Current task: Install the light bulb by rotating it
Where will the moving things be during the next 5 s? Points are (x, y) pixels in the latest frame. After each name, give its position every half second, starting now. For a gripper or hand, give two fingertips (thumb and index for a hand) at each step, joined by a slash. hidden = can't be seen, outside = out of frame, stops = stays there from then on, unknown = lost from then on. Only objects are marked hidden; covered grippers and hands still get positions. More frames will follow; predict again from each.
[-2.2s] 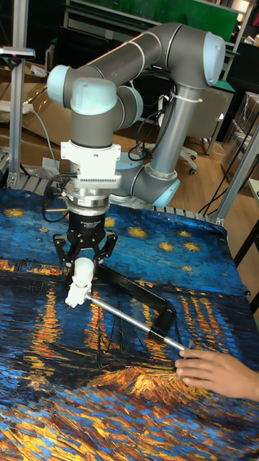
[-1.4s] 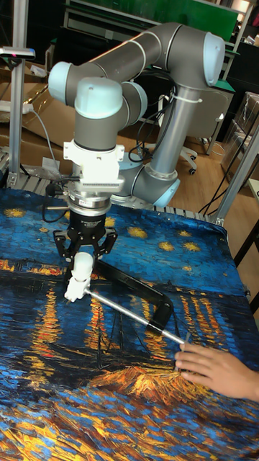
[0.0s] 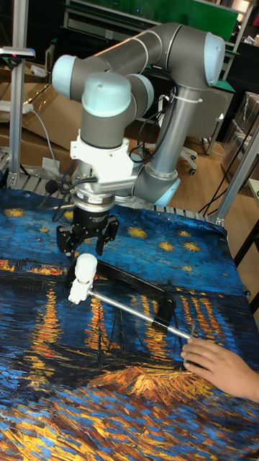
black two-finger gripper: (70, 261)/(99, 254) (74, 266)/(97, 258) (78, 270)/(95, 261) (79, 272)/(94, 262) (80, 274)/(93, 263) (81, 275)/(92, 265) (81, 275)/(92, 265) (80, 274)/(93, 265) (79, 274)/(95, 265) (77, 274)/(96, 266) (73, 275)/(96, 271)

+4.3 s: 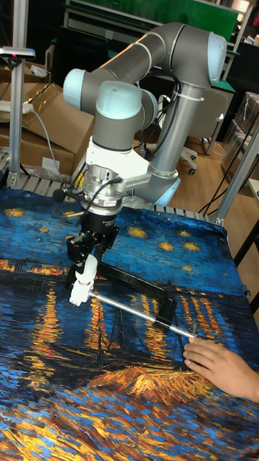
white light bulb: (87, 270) (85, 272) (83, 275) (83, 273) (82, 272) (81, 271) stops
white bulb socket: (81, 293) (80, 295) (78, 298) (77, 297) (77, 296) (76, 295) (76, 293) stops
black two-finger gripper: (79, 273)/(96, 265) (75, 274)/(96, 269) (71, 275)/(96, 273) (70, 274)/(96, 273) (70, 272)/(95, 272) (69, 270)/(94, 271) (69, 268)/(95, 267) (68, 268)/(95, 265) (67, 268)/(95, 264) (66, 269)/(95, 262) (66, 272)/(91, 261)

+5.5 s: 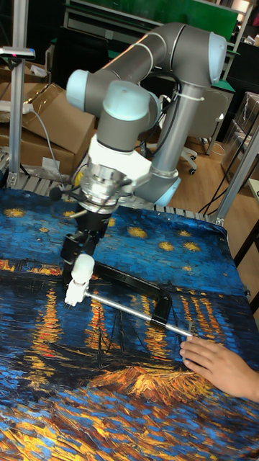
black two-finger gripper: (67, 274)/(87, 260) (78, 276)/(86, 263) (85, 282)/(91, 268) (88, 284)/(92, 269) (83, 281)/(88, 267) (82, 280)/(86, 266) (82, 279)/(86, 266) (82, 278)/(85, 265) (82, 278)/(85, 265) stops

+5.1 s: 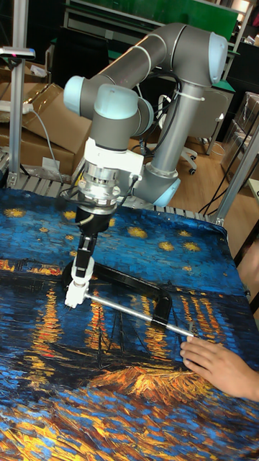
white light bulb: (83, 271) (82, 271) (82, 270) (81, 271) (80, 272) (79, 273) (79, 270) (79, 267) (79, 265) (78, 265) (76, 265)
white bulb socket: (76, 294) (76, 294) (76, 294) (75, 295) (74, 297) (73, 299) (74, 295) (75, 292) (77, 288) (81, 284) (81, 284)
black C-clamp: (126, 298) (126, 298) (125, 298) (125, 299) (124, 300) (124, 300) (124, 297) (124, 294) (125, 292) (129, 289) (129, 289)
black two-finger gripper: (80, 277)/(86, 265) (78, 276)/(87, 265) (77, 276)/(88, 264) (75, 276)/(88, 264) (72, 277)/(88, 266) (69, 278)/(88, 267) (69, 276)/(87, 265) (68, 274)/(87, 263) (66, 272)/(87, 261) (60, 273)/(85, 261) (70, 253)/(90, 245)
hand on the right: (249, 289)/(240, 279) (226, 310)/(217, 308) (221, 314)/(213, 315) stops

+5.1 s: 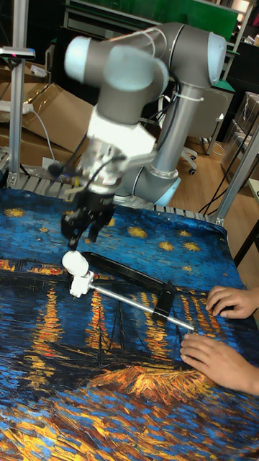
white light bulb: (76, 265) (78, 267) (79, 269) stops
black two-finger gripper: (72, 249)/(91, 241) (91, 261)/(104, 256) (110, 273)/(116, 271) (104, 271)/(120, 265) (91, 265)/(116, 257) (80, 260)/(104, 252) (70, 258)/(96, 250) (59, 256)/(88, 249) (57, 257)/(86, 249) (63, 261)/(92, 250) (63, 270)/(91, 257)

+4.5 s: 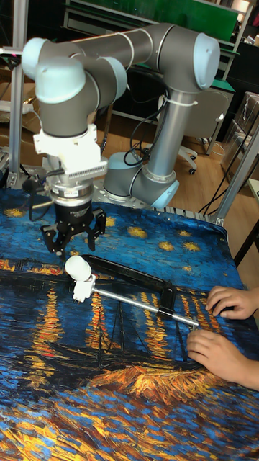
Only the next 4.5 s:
white bulb socket: (84, 288) (84, 288) (84, 288) (84, 288) (84, 289) (81, 292) (80, 294) stops
black C-clamp: (131, 289) (131, 289) (131, 289) (131, 289) (131, 290) (129, 291) (128, 292) stops
black two-finger gripper: (63, 261)/(92, 250) (63, 270)/(91, 257) (63, 278)/(91, 264) (65, 279)/(91, 267) (67, 279)/(91, 268) (66, 277)/(91, 269) (66, 275)/(92, 271) (66, 274)/(93, 273) (66, 273)/(94, 275) (67, 273)/(94, 275)

